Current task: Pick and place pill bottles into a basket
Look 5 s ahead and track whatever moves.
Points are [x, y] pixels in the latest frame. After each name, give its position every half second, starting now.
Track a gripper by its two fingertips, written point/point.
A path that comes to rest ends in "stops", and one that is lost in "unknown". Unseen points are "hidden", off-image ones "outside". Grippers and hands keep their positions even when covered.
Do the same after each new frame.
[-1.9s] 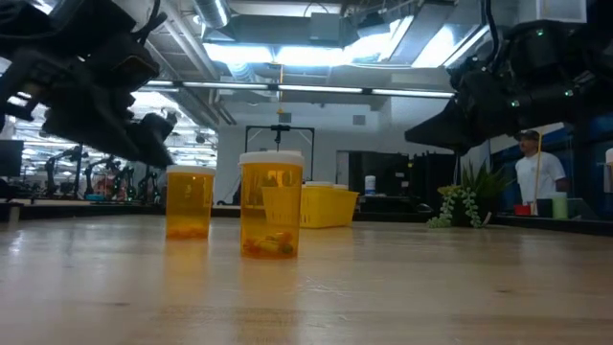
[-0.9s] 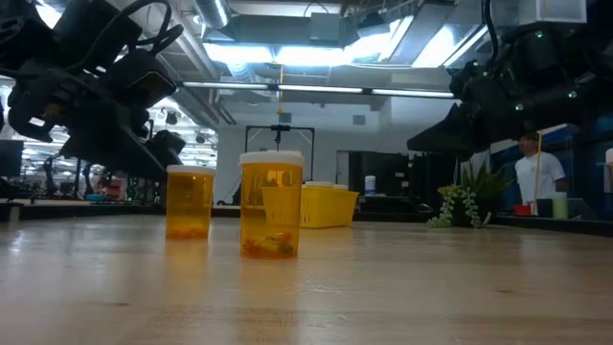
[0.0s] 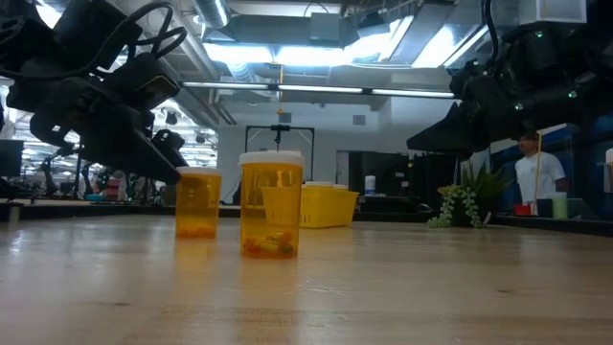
amber pill bottle with white cap: [197, 202] [197, 202] [197, 202] [199, 202] [200, 202] [201, 202] [201, 202] [204, 202] [204, 202] [205, 199] [211, 180]
robot's left gripper: [198, 187]/[179, 181] [199, 185]/[175, 184] [196, 185]/[170, 184] [202, 180]/[178, 177] [205, 181]/[182, 177] [206, 188]/[184, 185] [216, 190]/[196, 190] [219, 186]/[200, 185] [216, 186]/[199, 185] [216, 186]/[200, 185] [222, 167]/[208, 165]

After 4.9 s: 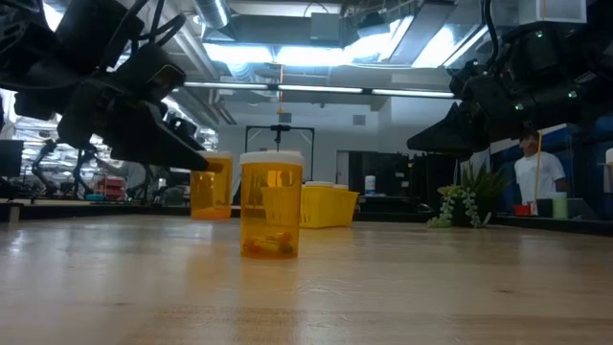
amber pill bottle with white cap: [211, 185] [214, 159] [240, 139] [261, 120] [278, 121] [295, 150] [300, 161] [297, 162] [295, 167] [295, 179] [297, 191]
robot's left gripper: [221, 171]/[208, 169] [224, 149]/[210, 142] [242, 126]/[232, 123] [267, 106]/[262, 102] [277, 102]/[274, 98] [299, 138]/[299, 136] [298, 153]/[299, 152] [298, 148]/[298, 147] [295, 152]/[296, 151] [299, 167]/[299, 168] [299, 179]/[300, 180]

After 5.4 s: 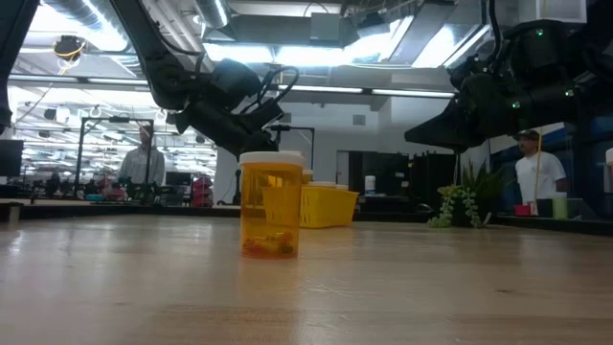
amber pill bottle with white cap: [297, 191] [297, 192] [296, 194] [292, 197] [287, 200] stops
robot's left gripper: [299, 178]/[300, 180] [300, 182]/[301, 184] [300, 182]/[302, 184] [299, 183]/[301, 185] [299, 183]/[301, 185] [299, 180]/[301, 184] [303, 155]/[306, 157] [286, 129]/[284, 128] [247, 142]/[234, 135] [234, 154]/[224, 147] [235, 154]/[230, 153]
robot's right gripper: [406, 141]/[406, 142] [406, 140]/[406, 142] [406, 140]/[406, 141] [406, 140]/[406, 141] [406, 140]/[406, 142] [406, 140]/[406, 142] [406, 141]/[406, 142] [406, 140]/[406, 142] [406, 139]/[406, 141] [407, 140]/[406, 141] [407, 155]/[407, 155]

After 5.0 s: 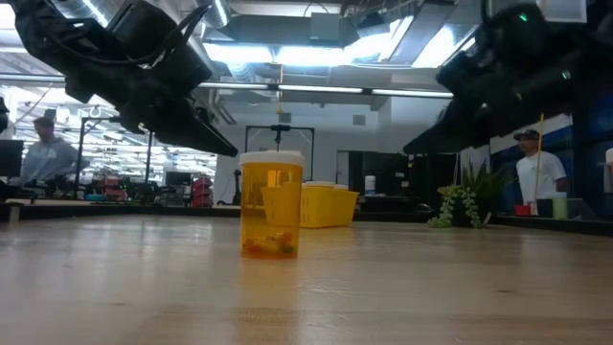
robot's right gripper: [407, 155]/[407, 155] [418, 120]/[418, 120] [508, 90]/[508, 90] outside outside outside outside outside outside outside outside

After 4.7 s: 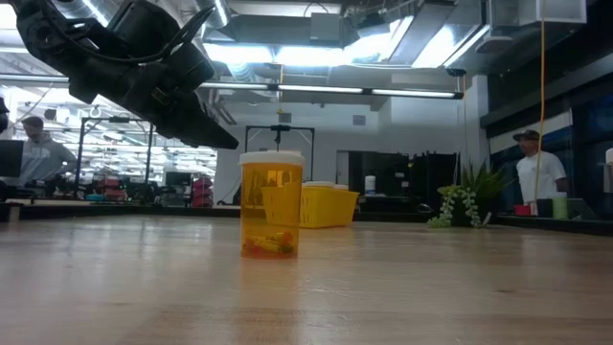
amber pill bottle with white cap: [611, 201] [611, 201] [611, 201] [604, 134] [503, 90] [409, 83] [363, 102] [336, 120] [309, 141] [309, 145] [310, 159]
robot's right gripper: outside outside outside outside [486, 92]/[487, 106] [402, 65]/[407, 80] [361, 103]/[362, 110] [332, 113]/[336, 120] [302, 135]/[309, 138] [303, 141]/[309, 146] [303, 154]/[309, 158]

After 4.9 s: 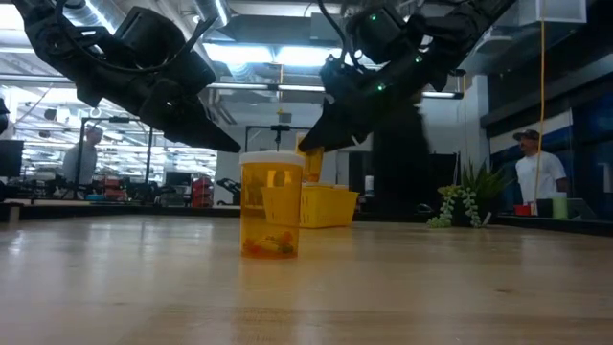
amber pill bottle with white cap: [309, 157] [310, 165] [313, 169] [313, 175] [312, 181] [311, 187] [312, 190] stops
robot's right gripper: [302, 153]/[308, 157] [303, 160]/[309, 163] [306, 164]/[313, 167] [307, 175]/[312, 177] [306, 176]/[311, 177] [303, 187]/[308, 187] [307, 192]/[312, 191] stops

